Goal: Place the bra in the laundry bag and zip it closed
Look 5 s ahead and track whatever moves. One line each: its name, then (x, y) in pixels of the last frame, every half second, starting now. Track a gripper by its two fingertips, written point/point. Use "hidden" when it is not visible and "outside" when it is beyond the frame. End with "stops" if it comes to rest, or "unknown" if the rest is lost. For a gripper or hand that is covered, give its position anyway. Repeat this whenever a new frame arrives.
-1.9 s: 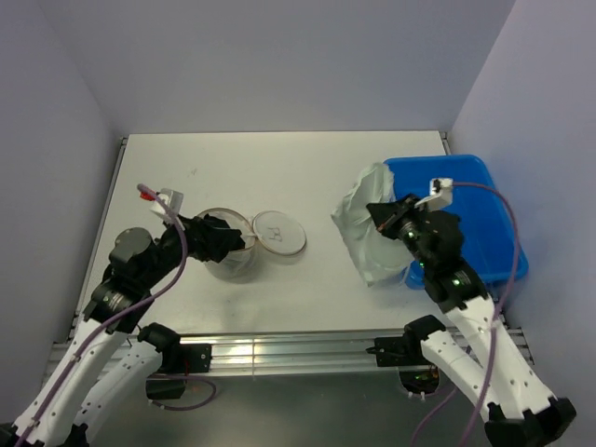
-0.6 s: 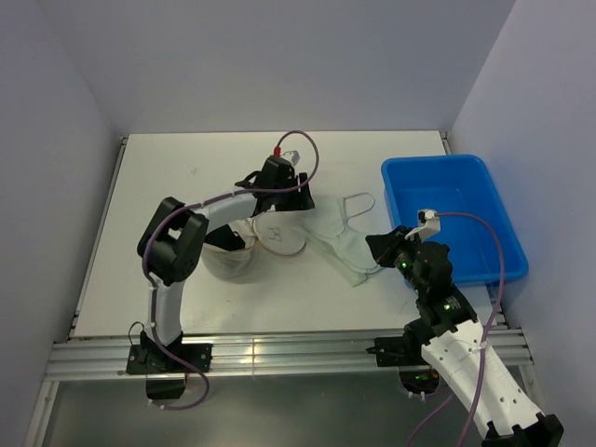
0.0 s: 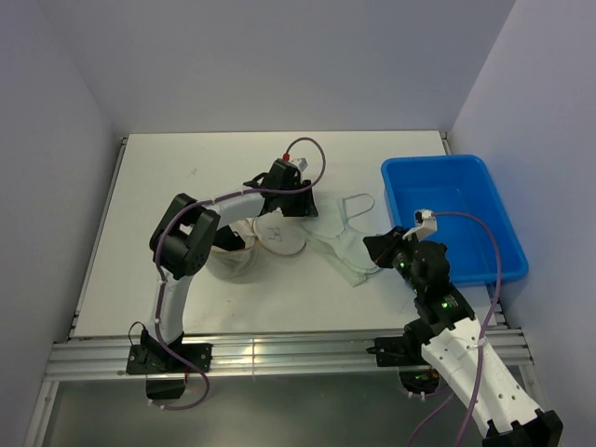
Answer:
pale green bra: (341, 238) (340, 237) (333, 199) (322, 232) (316, 229) (310, 226) (306, 224) (310, 234) (291, 232) (286, 234) (279, 241)
robot's left gripper: (305, 215)/(317, 215) (313, 212)/(313, 212) (324, 184)/(324, 184) (305, 200)/(305, 200) (277, 198)/(301, 218) (267, 225)/(287, 247) (291, 233)/(294, 238) (300, 225)/(300, 225) (286, 209)/(286, 209) (281, 214)/(281, 214) (282, 215)/(282, 215)
robot's right gripper: (364, 238)/(367, 239) (357, 231)/(366, 232) (343, 179)/(365, 163) (316, 209)/(325, 185) (318, 205)/(318, 205) (319, 184)/(319, 184) (319, 186)/(319, 186) (325, 208)/(325, 208) (324, 259)/(327, 235) (312, 217)/(329, 200) (294, 253)/(300, 232)

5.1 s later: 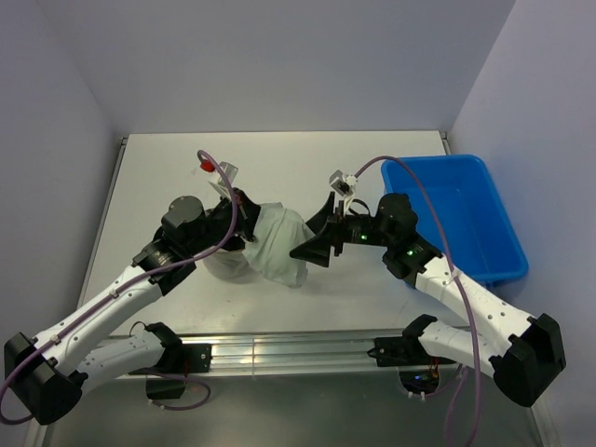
pale green bra: (277, 243) (285, 231) (282, 214) (236, 187) (217, 226) (230, 237) (240, 245) (246, 247) (252, 246) stops
white mesh laundry bag: (247, 241) (247, 241) (246, 241) (245, 242) (246, 246) (254, 254) (259, 258) (258, 249) (262, 246) (271, 250) (273, 251)
robot's left gripper: (283, 214)/(283, 214) (269, 213)/(276, 216) (200, 233)/(215, 228) (189, 248)/(199, 241) (197, 237)/(197, 237) (205, 235)/(205, 235) (233, 234)/(233, 234) (235, 244)/(235, 244) stops
robot's right gripper: (290, 252)/(295, 232) (293, 236)/(293, 236) (293, 218)/(293, 218) (237, 187)/(237, 187) (216, 231)/(216, 231) (235, 254)/(235, 254) (240, 249)/(240, 249) (250, 243)/(250, 243) (241, 246)/(262, 245) (250, 228)/(277, 222) (325, 251)/(346, 258)

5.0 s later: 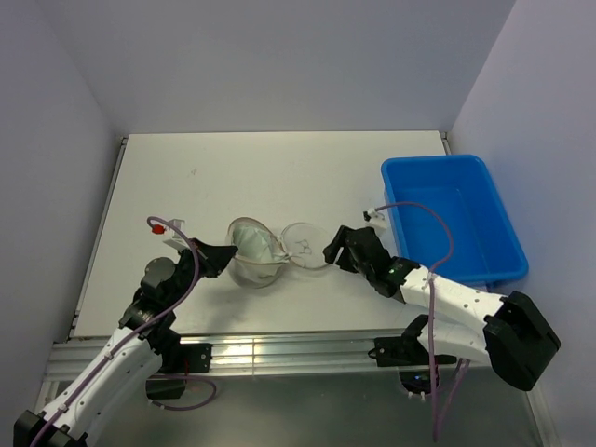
pale green bra: (254, 246) (254, 246) (259, 245) (277, 230) (284, 224) hidden hidden (280, 241) hidden hidden hidden
white mesh laundry bag: (273, 250) (274, 251) (276, 247) (286, 228) (291, 232) (289, 240) (290, 238) (286, 234) stops
robot's left gripper: (235, 247)/(235, 247) (236, 248)/(236, 248) (237, 249)/(237, 249) (250, 229)/(250, 229) (267, 230)/(267, 230) (267, 232)/(267, 232) (269, 224)/(269, 224) (245, 225)/(264, 223) (247, 238)/(260, 235) (263, 235)/(273, 232) (261, 237)/(273, 233)
robot's right gripper: (325, 250)/(345, 256) (317, 248)/(333, 261) (324, 224)/(324, 224) (321, 202)/(321, 202) (331, 197)/(331, 197) (258, 232)/(282, 220) (322, 212)/(335, 213) (315, 221)/(330, 225) (318, 222)/(327, 225) stops

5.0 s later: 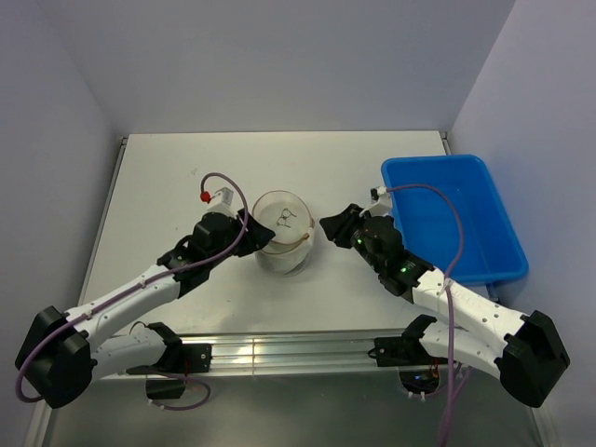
robot's left gripper: (260, 237)/(273, 233) (268, 228)/(269, 228) (268, 226)/(268, 226) (267, 233)/(267, 233) (268, 241)/(268, 241) (269, 244)/(269, 244) (266, 248)/(273, 243) (271, 240)/(271, 240) (253, 248)/(260, 247) (297, 244)/(306, 246) (309, 242)/(320, 246)
robot's right gripper: (321, 220)/(327, 221) (316, 222)/(329, 225) (308, 227)/(325, 233) (299, 228)/(316, 235) (297, 232)/(309, 238) (303, 229)/(305, 230) (309, 229)/(310, 230) (308, 222)/(309, 223) stops

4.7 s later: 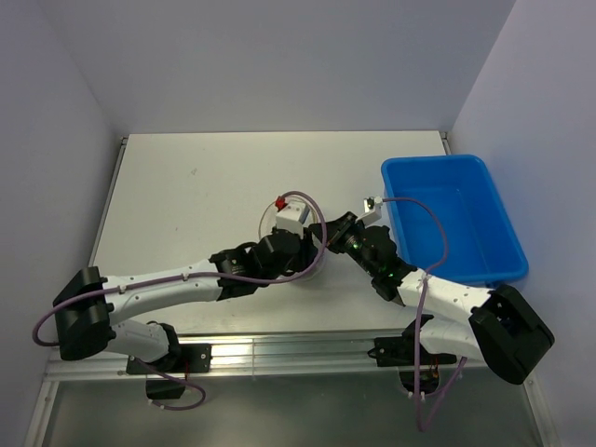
white mesh laundry bag: (292, 238) (292, 238) (291, 238) (291, 238) (291, 238) (292, 235) (289, 230) (273, 219) (274, 223) stops
robot's left gripper: (305, 246)/(317, 250) (308, 242)/(319, 245) (305, 237)/(316, 240) (306, 237)/(311, 239) (306, 238)/(311, 239) (306, 239)/(306, 239) (282, 241)/(282, 241) (265, 235)/(265, 235) (283, 229)/(283, 229) (288, 232)/(288, 232) (284, 236)/(284, 236)
robot's right gripper: (311, 225)/(311, 225) (311, 225)/(312, 226) (310, 225)/(310, 225) (310, 225)/(310, 225) (312, 224)/(313, 224) (313, 222)/(314, 222) (309, 214)/(310, 214) (288, 190)/(296, 193) (307, 209)/(323, 215) (294, 222)/(306, 228) (298, 220)/(298, 220)

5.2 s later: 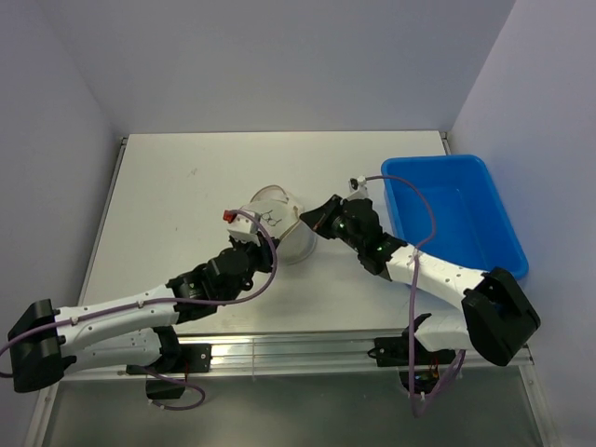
white mesh laundry bag: (277, 226) (268, 227) (269, 235) (268, 235) (271, 231) (270, 236) (268, 238) (270, 236) (262, 234) (262, 241) (264, 241)
robot's left gripper: (276, 239)/(276, 239) (258, 241)/(258, 241) (280, 242)/(280, 242) (279, 242)/(279, 242) (260, 245)/(261, 245) (276, 244)/(276, 244) (281, 246)/(282, 246) (268, 246)/(268, 246) (260, 245)/(260, 245) (281, 240)/(282, 240) (283, 242)/(283, 242)
robot's right gripper: (303, 215)/(303, 215) (297, 196)/(300, 198) (289, 232)/(302, 236) (289, 226)/(289, 226) (297, 206)/(297, 206) (288, 228)/(303, 231) (291, 232)/(293, 232) (299, 212)/(299, 212) (283, 201)/(285, 201) (287, 223)/(303, 226) (290, 224)/(290, 224)

